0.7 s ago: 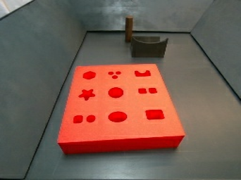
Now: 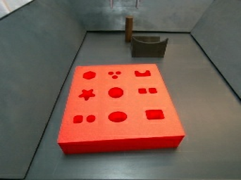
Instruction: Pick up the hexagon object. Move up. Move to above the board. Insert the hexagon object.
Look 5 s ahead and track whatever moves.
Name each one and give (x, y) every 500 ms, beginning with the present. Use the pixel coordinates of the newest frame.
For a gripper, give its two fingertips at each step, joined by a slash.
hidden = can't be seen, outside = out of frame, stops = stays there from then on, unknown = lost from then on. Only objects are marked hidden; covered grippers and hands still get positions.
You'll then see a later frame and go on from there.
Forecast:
brown hexagonal peg: (129, 29) (129, 29) (129, 29) (130, 29) (131, 28) (130, 27) (132, 19) (136, 6) (141, 0) hidden hidden
gripper: (136, 8)/(114, 8) (143, 17)/(122, 17) (142, 28)/(123, 28) (138, 29)/(127, 29) (136, 28)/(128, 28) (135, 29)/(127, 28) (136, 18)/(127, 18) (142, 5)/(132, 5) outside outside outside

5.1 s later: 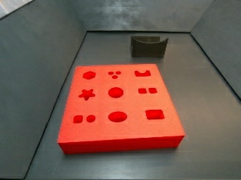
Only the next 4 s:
brown hexagonal peg: hidden hidden hidden hidden (94, 11) (88, 31) (89, 46) (89, 56) (87, 59)
gripper: outside outside outside outside (101, 10)/(83, 9) (99, 33)/(82, 34) (99, 47)/(83, 48) (98, 57)/(83, 58) (94, 58)/(79, 60)

